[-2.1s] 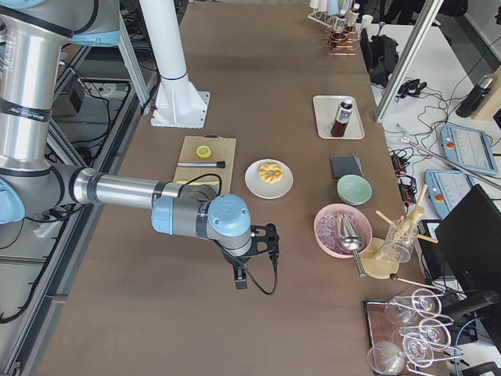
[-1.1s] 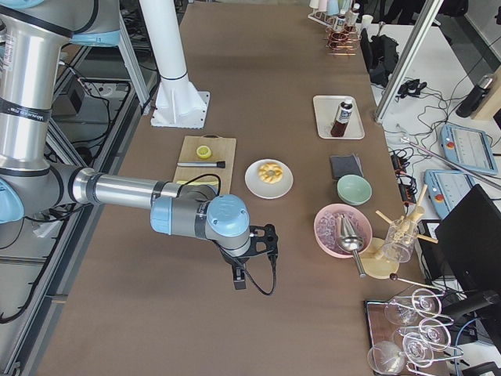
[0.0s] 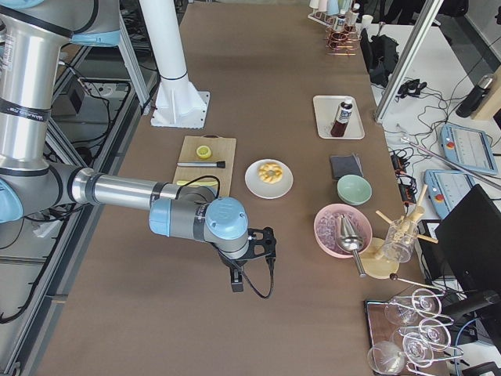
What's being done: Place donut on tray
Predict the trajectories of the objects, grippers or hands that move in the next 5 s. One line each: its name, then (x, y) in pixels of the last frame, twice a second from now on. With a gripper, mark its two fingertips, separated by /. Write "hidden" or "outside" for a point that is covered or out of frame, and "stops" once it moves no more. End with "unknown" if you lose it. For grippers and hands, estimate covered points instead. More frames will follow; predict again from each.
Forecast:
robot's right gripper: (238, 254)/(239, 284) (238, 254)/(239, 284) (238, 254)/(239, 284) (239, 252)/(240, 282) (239, 252)/(239, 282) (239, 249)/(239, 279) (240, 246)/(240, 276) (244, 229)/(244, 257) (255, 208)/(254, 234) (266, 194)/(264, 216) (270, 195)/(271, 215)

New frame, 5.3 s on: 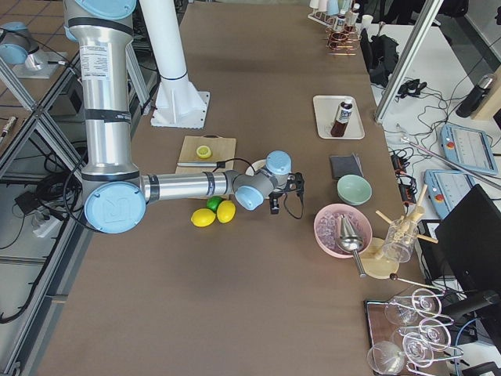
white round plate: (268, 179) (269, 178) (269, 178) (270, 161) (272, 132) (274, 107) (275, 95) (275, 83) (276, 74) (279, 71) (280, 70)
yellow glazed donut: hidden hidden hidden hidden hidden (276, 102) (276, 91) (276, 80) (277, 71) (279, 68) (281, 67)
robot's left gripper: outside outside outside outside outside (284, 15)/(284, 19) (284, 40)/(285, 43) (280, 54)/(281, 57) (276, 57)/(277, 60) stops
robot's right gripper: (271, 193)/(273, 211) (272, 194)/(273, 208) (272, 198)/(273, 200) (275, 179)/(275, 180) (273, 148)/(273, 149) (270, 118)/(270, 119) (271, 100)/(271, 101) (269, 89)/(269, 90) (271, 85)/(271, 86) stops

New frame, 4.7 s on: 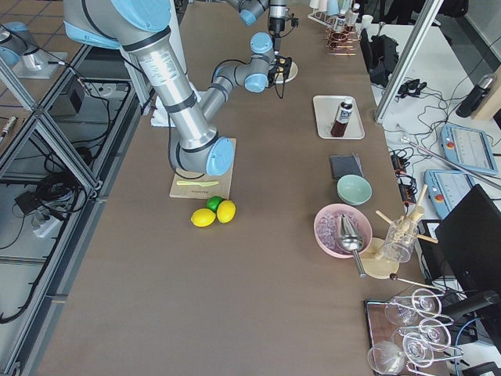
white round plate: (279, 70) (280, 70) (281, 69) (286, 72) (302, 83) (318, 93) (325, 99) (331, 104) (336, 108) stops
yellow glazed donut: (280, 67) (281, 67) (281, 66) (287, 69) (303, 80) (319, 91) (326, 97) (332, 102) (337, 106) stops
robot's left gripper: (274, 58)/(275, 61) (274, 60)/(275, 60) (274, 60)/(275, 60) (276, 62)/(276, 62) (291, 72)/(291, 72) (311, 84)/(312, 84) (323, 92)/(323, 92) (326, 96)/(326, 96) (324, 95)/(328, 98) (319, 72)/(326, 77) (303, 36)/(303, 43)
robot's right gripper: (273, 83)/(272, 84) (273, 82)/(273, 83) (274, 82)/(273, 83) (276, 79)/(272, 90) (273, 94)/(267, 111) (266, 122)/(262, 141) (253, 146)/(250, 167) (246, 162)/(244, 183) (246, 167)/(244, 190) (249, 175)/(247, 198) (254, 204)/(254, 228)

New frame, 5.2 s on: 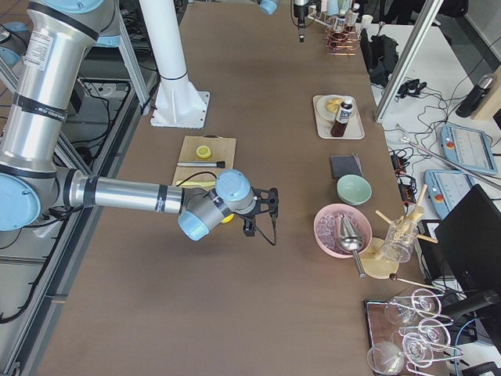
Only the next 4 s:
robot's left gripper: (298, 20)/(295, 28) outside/(285, 1) outside outside outside outside outside outside outside
robot's right gripper: (253, 218)/(253, 243) (249, 241)/(249, 268) (251, 248)/(251, 276) (260, 248)/(261, 276) (263, 247)/(264, 276) (262, 248)/(262, 276) (263, 247)/(264, 275) (266, 242)/(267, 271) (266, 241)/(268, 269)

